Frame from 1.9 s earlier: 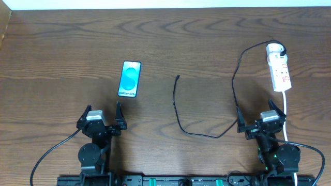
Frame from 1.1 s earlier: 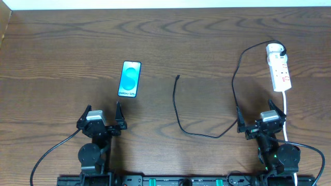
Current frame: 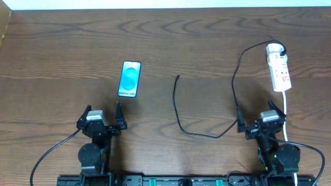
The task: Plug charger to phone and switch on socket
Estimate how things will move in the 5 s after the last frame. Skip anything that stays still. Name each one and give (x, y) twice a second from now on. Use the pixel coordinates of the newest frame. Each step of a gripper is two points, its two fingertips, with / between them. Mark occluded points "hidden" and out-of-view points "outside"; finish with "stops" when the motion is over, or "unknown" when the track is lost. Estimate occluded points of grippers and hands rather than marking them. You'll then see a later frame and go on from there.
robot's left gripper: (90, 105)/(118, 104) (90, 105)/(118, 104) (90, 105)/(118, 104) (87, 101)/(117, 101) (88, 92)/(120, 94) (95, 72)/(125, 76) (96, 54)/(125, 54) (100, 45)/(126, 45) (103, 50)/(128, 51) (111, 63)/(134, 64) (115, 66)/(137, 67)

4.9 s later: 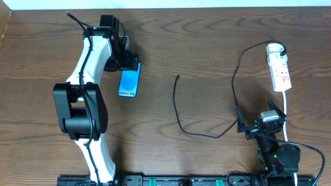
robot's left gripper: (114, 67)/(136, 67) (117, 72)/(138, 73) (117, 71)/(139, 72) (121, 75)/(141, 76) (121, 75)/(141, 77) (122, 75)/(140, 77) (122, 76)/(140, 76) (122, 76)/(140, 76) (121, 79)/(139, 79) stops

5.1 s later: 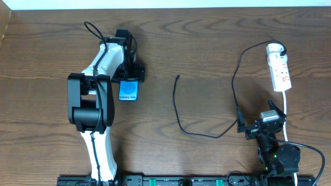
blue-screen Galaxy smartphone: (129, 83) (130, 83) (130, 85) (131, 80) (138, 76) (146, 72) (152, 68) (155, 63) (156, 61) (156, 60) (153, 63)
robot's left gripper: (120, 81)/(140, 81) (123, 81)/(138, 81) (122, 83)/(138, 83) (125, 77)/(141, 75) (138, 77)/(151, 71) (142, 74)/(152, 63) (150, 71)/(155, 54) (153, 71)/(155, 52) stops

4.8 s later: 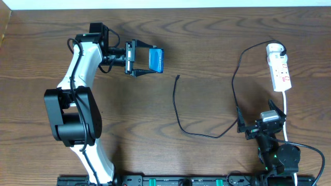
blue-screen Galaxy smartphone: (156, 60) (148, 66) (140, 72) (136, 75) (136, 75) (137, 75) (140, 74) (146, 75) (152, 76) (157, 76) (157, 76)
robot's left gripper: (155, 68)/(156, 48) (148, 74)/(152, 55) (132, 80)/(139, 64) (130, 80)/(137, 65) (130, 81)/(137, 65) (132, 80)/(139, 64) (135, 80)/(141, 63) (143, 81)/(149, 64) (152, 82)/(158, 65) (154, 82)/(160, 65) (156, 82)/(162, 65)
robot's right gripper: (238, 108)/(267, 101) (238, 108)/(267, 101) (238, 108)/(267, 101) (239, 106)/(268, 98) (235, 90)/(263, 79) (218, 62)/(238, 54) (170, 71)/(184, 66) (170, 70)/(181, 71) (166, 74)/(174, 76) (163, 76)/(169, 78) (162, 76)/(166, 78)

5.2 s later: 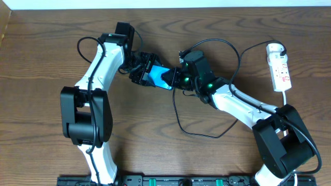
blue-screen Galaxy smartphone: (157, 76) (157, 76) (169, 55) (180, 34) (180, 29) (177, 27) (172, 26) (169, 25) (167, 24) (159, 28) (144, 32)
robot's left gripper: (156, 82)/(162, 65) (157, 79)/(162, 67) (160, 70)/(165, 57) (172, 37)/(175, 26) (172, 35)/(175, 24) (172, 29)/(174, 19) (172, 26)/(173, 19) (172, 23)/(172, 22) (172, 22)/(172, 21) (159, 28)/(159, 28) (143, 30)/(143, 29)
robot's right gripper: (163, 77)/(165, 77) (164, 77)/(164, 77) (176, 61)/(176, 61) (186, 35)/(186, 35) (200, 23)/(200, 23) (179, 30)/(179, 30) (174, 30)/(174, 30) (174, 28)/(174, 28) (167, 31)/(167, 38) (187, 30)/(191, 42) (184, 62)/(193, 69)

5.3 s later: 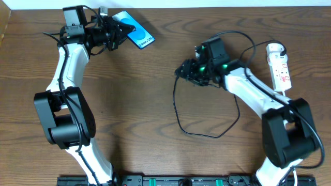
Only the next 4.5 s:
blue-screen Galaxy smartphone: (133, 30) (134, 32) (135, 33) (135, 34) (138, 34) (140, 34) (149, 28) (158, 24) (165, 25) (167, 25)
robot's left gripper: (134, 28)/(134, 28) (134, 30)/(134, 29) (134, 30)/(134, 30) (135, 33)/(135, 33) (138, 33)/(138, 33) (142, 33)/(142, 32) (156, 32)/(156, 32) (161, 24)/(161, 24) (168, 25)/(168, 25) (168, 26)/(168, 25)
robot's right gripper: (176, 73)/(185, 77) (175, 80)/(181, 84) (173, 78)/(177, 81) (172, 78)/(172, 78) (179, 64)/(179, 64) (177, 72)/(177, 72) (167, 76)/(167, 76) (177, 66)/(177, 66) (179, 65)/(179, 65) (178, 68)/(178, 68)

